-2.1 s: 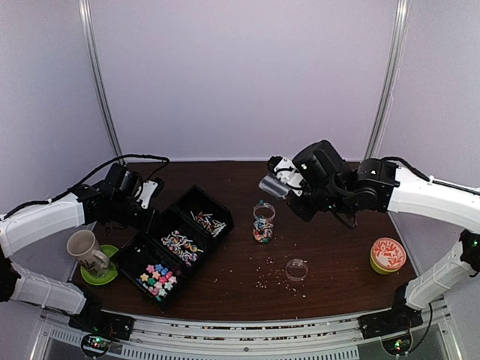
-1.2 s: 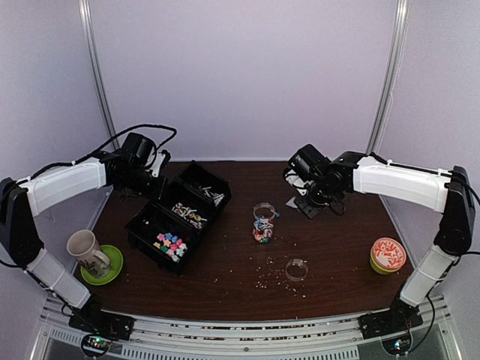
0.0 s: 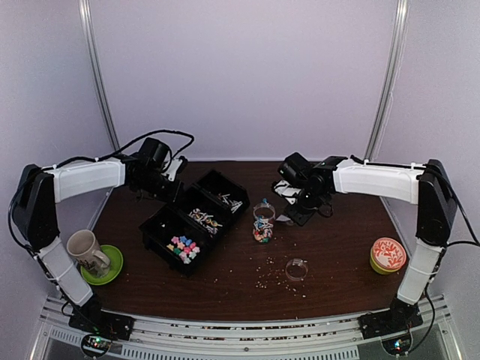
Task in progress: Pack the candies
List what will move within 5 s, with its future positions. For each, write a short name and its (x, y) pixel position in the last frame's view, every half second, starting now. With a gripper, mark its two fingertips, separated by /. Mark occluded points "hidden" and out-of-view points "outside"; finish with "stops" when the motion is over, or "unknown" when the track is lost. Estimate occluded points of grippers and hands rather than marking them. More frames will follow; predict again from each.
black three-compartment candy bin: (194, 220) (205, 216) (217, 213) (219, 205) (220, 203) (222, 205) (223, 207) (224, 209) (224, 209) (222, 209) (218, 206)
metal scoop: (289, 218) (288, 211) (292, 208) (292, 208) (292, 207) (290, 206) (288, 205) stops
blue lollipop: (264, 202) (274, 204) (274, 204) (272, 204) (277, 205) (275, 204) (273, 204) stops
robot's left gripper: (183, 199)/(185, 199) (195, 193)/(197, 194) (206, 190)/(208, 191) (205, 181)/(207, 182) (209, 182)/(212, 183) (216, 187)/(218, 188) (215, 188)/(217, 189) (212, 189)/(213, 191) (215, 191)/(217, 192) (211, 193)/(213, 194) (201, 187)/(203, 188)
robot's right gripper: (297, 217)/(298, 216) (295, 210)/(296, 209) (301, 208)/(302, 207) (301, 207)/(302, 206) (300, 207)/(301, 206) (297, 206)/(298, 205) stops

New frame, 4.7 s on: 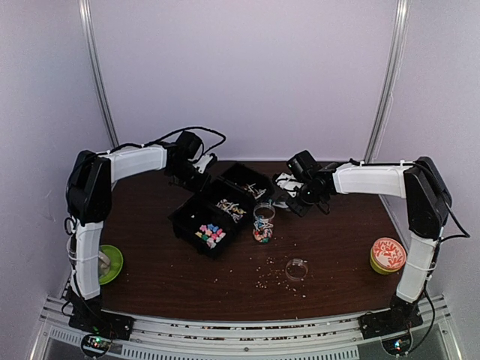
metal scoop: (286, 205) (285, 205) (285, 205) (284, 205) (283, 205) (281, 205) (279, 206) (278, 207) (279, 209) (279, 212) (280, 214)
blue lollipop: (270, 203) (270, 203) (269, 203) (269, 203) (269, 204) (269, 204) (268, 205) (270, 208) (275, 212) (274, 215) (269, 218)
robot's left gripper: (207, 192)/(209, 193) (200, 183)/(202, 184) (206, 183)/(208, 185) (208, 184)/(210, 186) (211, 183)/(213, 185) stops
robot's right gripper: (294, 206)/(294, 205) (293, 207)/(294, 206) (292, 207)/(293, 206) (291, 208)/(292, 207) (289, 208)/(290, 207) (288, 207)/(289, 206) (290, 206)/(290, 205) (291, 207)/(292, 206) (288, 210)/(289, 209) (285, 214)/(286, 213) (284, 220)/(285, 219)

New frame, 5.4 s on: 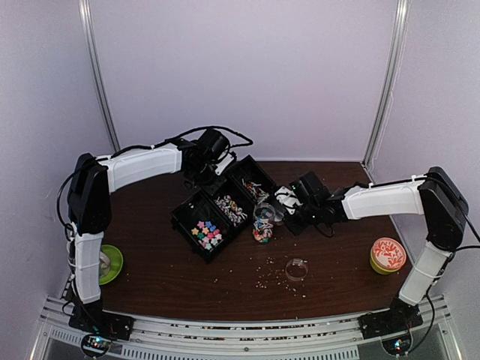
black three-compartment candy bin: (223, 209) (222, 209) (220, 209) (214, 209) (204, 209) (199, 213) (195, 221) (185, 234) (184, 237) (188, 236) (189, 238)
metal scoop: (281, 216) (278, 204) (279, 191) (284, 180) (285, 179) (279, 175) (269, 175) (260, 184) stops
robot's left gripper: (213, 186)/(215, 188) (212, 186)/(214, 188) (210, 187)/(212, 188) (201, 190)/(203, 191) (191, 188)/(193, 189) (185, 191)/(187, 192) (183, 203)/(185, 204) (167, 216)/(169, 216) (167, 219)/(170, 219) (169, 222)/(172, 223) (169, 229)/(175, 230)
robot's right gripper: (285, 220)/(286, 219) (282, 206)/(283, 205) (284, 198)/(286, 197) (291, 183)/(292, 182) (293, 182)/(294, 181) (287, 180)/(288, 178) (281, 185)/(282, 184) (275, 191)/(276, 189) stops

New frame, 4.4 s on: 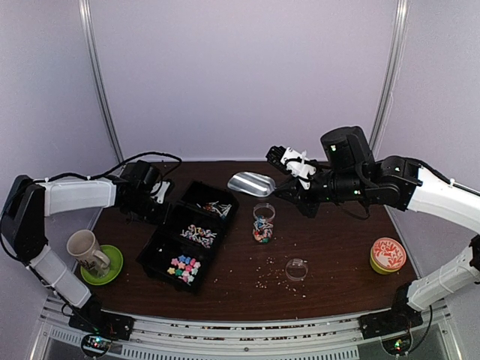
black three-compartment candy bin: (188, 236) (189, 238) (185, 238) (179, 235) (172, 226) (176, 239) (177, 243) (170, 247) (172, 247) (174, 242) (176, 237)
metal scoop: (260, 186) (260, 187) (258, 187) (255, 189) (246, 198) (240, 216) (230, 218) (214, 217) (204, 212) (208, 212) (212, 201)
robot's left gripper: (170, 221)/(172, 221) (168, 229)/(175, 230) (174, 229)/(175, 230) (162, 220)/(164, 220) (154, 215)/(156, 216) (166, 219)/(168, 221) (166, 222)/(168, 223) (158, 225)/(160, 227) (159, 226)/(161, 227) (162, 221)/(164, 222) (163, 218)/(165, 220)
robot's right gripper: (275, 192)/(276, 191) (275, 193)/(276, 192) (273, 196)/(274, 195) (269, 191)/(270, 189) (257, 198)/(258, 196) (250, 215)/(250, 214) (242, 217)/(243, 215) (223, 219)/(224, 218) (209, 219)/(210, 217) (215, 219)/(216, 217) (224, 210)/(225, 208)

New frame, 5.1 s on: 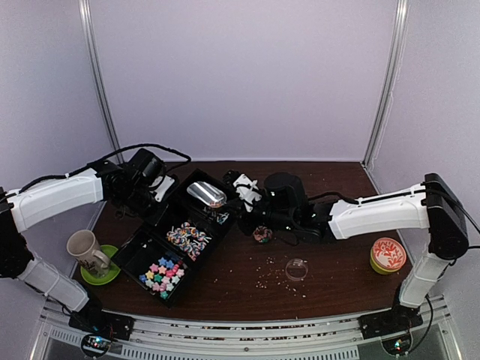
black three-compartment candy bin: (177, 236) (178, 234) (180, 232) (183, 229) (184, 227) (184, 226) (183, 225) (178, 222) (169, 218) (172, 208) (171, 204)
metal scoop: (213, 198) (235, 189) (266, 199) (289, 208) (289, 212) (289, 212) (290, 211) (296, 200) (304, 181) (317, 180) (319, 190)
robot's left gripper: (163, 218)/(165, 219) (162, 216)/(164, 217) (166, 210)/(168, 211) (167, 215)/(169, 215) (168, 212)/(170, 213) (168, 211)/(170, 212) (167, 211)/(168, 211) (161, 209)/(163, 209) (152, 211)/(154, 211) (156, 201)/(158, 201) (154, 198)/(156, 198)
robot's right gripper: (226, 206)/(227, 205) (246, 196)/(247, 195) (288, 198)/(289, 197) (301, 215)/(302, 214) (300, 215)/(301, 214) (299, 214)/(300, 213) (302, 211)/(303, 210) (303, 205)/(304, 204) (314, 185)/(315, 185) (325, 182)/(326, 182) (321, 199)/(323, 198)

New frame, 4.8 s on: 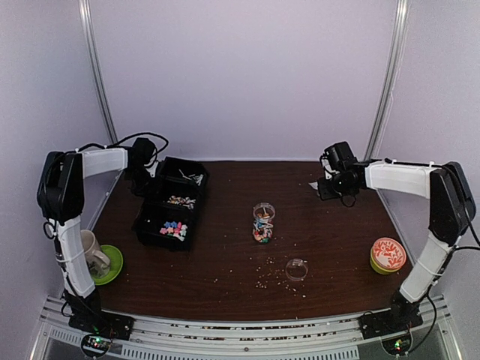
metal scoop: (320, 187) (318, 193) (317, 196) (317, 197) (316, 202) (313, 206) (308, 206) stops
robot's left gripper: (155, 197)/(157, 197) (155, 196)/(159, 196) (154, 193)/(162, 193) (143, 171)/(153, 169) (144, 169)/(155, 166) (145, 169)/(156, 167) (145, 168)/(156, 166) (145, 169)/(156, 166) (144, 170)/(156, 167) (142, 171)/(159, 167) (138, 172)/(163, 166)
robot's right gripper: (324, 191)/(326, 191) (320, 198)/(321, 198) (319, 197)/(320, 197) (318, 199)/(319, 199) (318, 205)/(319, 205) (316, 213)/(317, 213) (309, 212)/(310, 212) (307, 223)/(311, 223) (309, 223)/(319, 222) (310, 208)/(328, 206) (291, 232)/(318, 215)

